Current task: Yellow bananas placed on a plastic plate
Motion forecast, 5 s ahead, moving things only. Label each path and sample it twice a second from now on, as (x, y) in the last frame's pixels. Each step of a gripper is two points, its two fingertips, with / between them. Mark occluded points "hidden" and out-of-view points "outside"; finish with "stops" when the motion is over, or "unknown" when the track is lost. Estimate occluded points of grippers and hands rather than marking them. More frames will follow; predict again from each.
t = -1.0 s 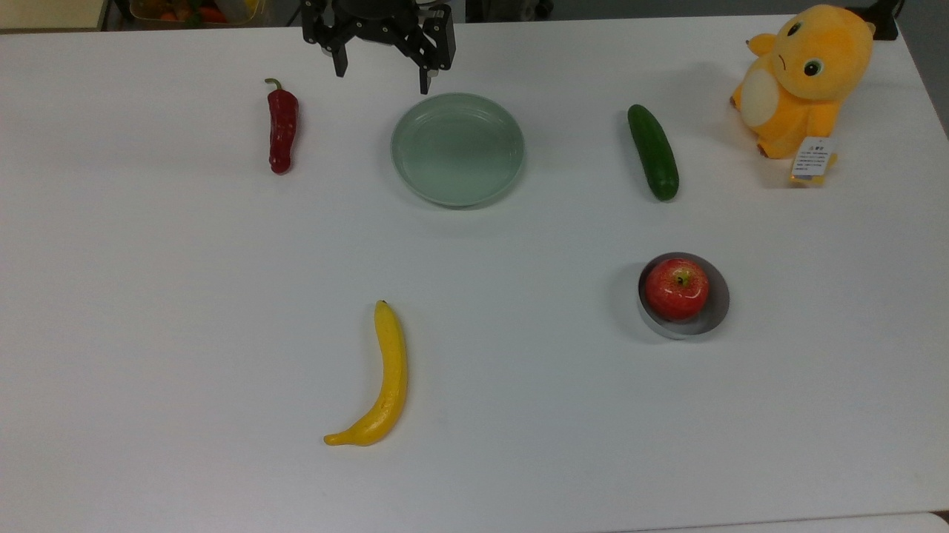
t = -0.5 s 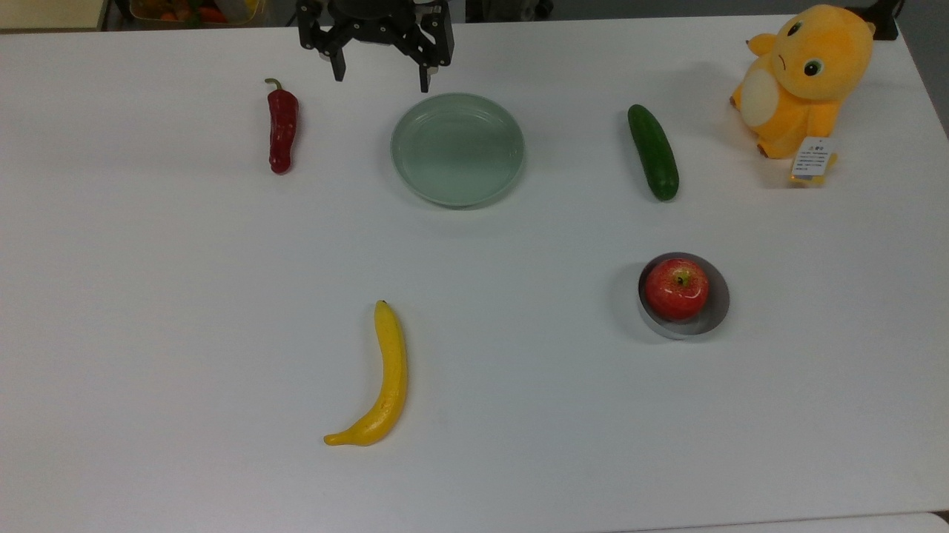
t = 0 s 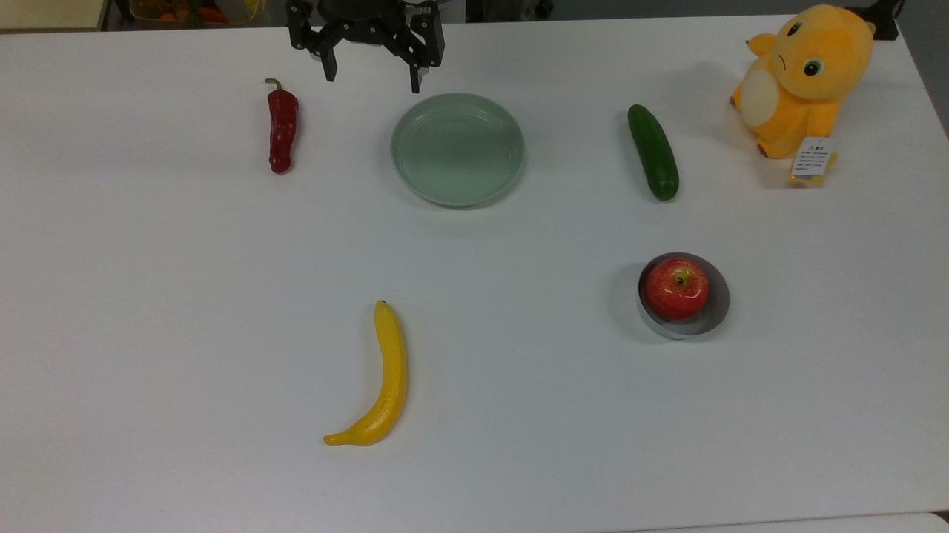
yellow banana: (387, 389) (387, 389) (387, 389) (387, 389) (387, 389) (387, 389) (383, 388) (357, 379) (360, 315) (409, 221) (438, 169)
gripper: (336, 75)/(413, 85) (334, 74)/(411, 85) (334, 122)/(411, 131) (339, 227)/(413, 239) (354, 292)/(425, 305) (354, 323)/(422, 335) (363, 345)/(413, 355) (370, 356)/(392, 360) (362, 290)/(386, 295) (430, 153)/(453, 156) (449, 104)/(470, 104)

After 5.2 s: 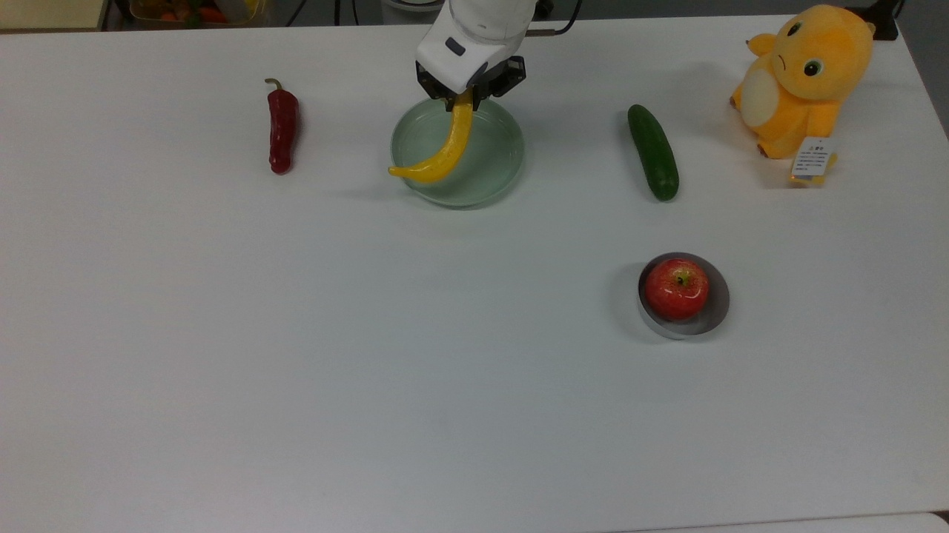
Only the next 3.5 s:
yellow banana: (449, 150) (461, 149) (472, 148) stops
gripper: (451, 105)/(473, 105) (435, 108)/(492, 106) (432, 108)/(496, 106) (406, 105)/(477, 107) (357, 73)/(433, 84) (349, 60)/(426, 74) (349, 60)/(426, 74) (358, 63)/(435, 75)

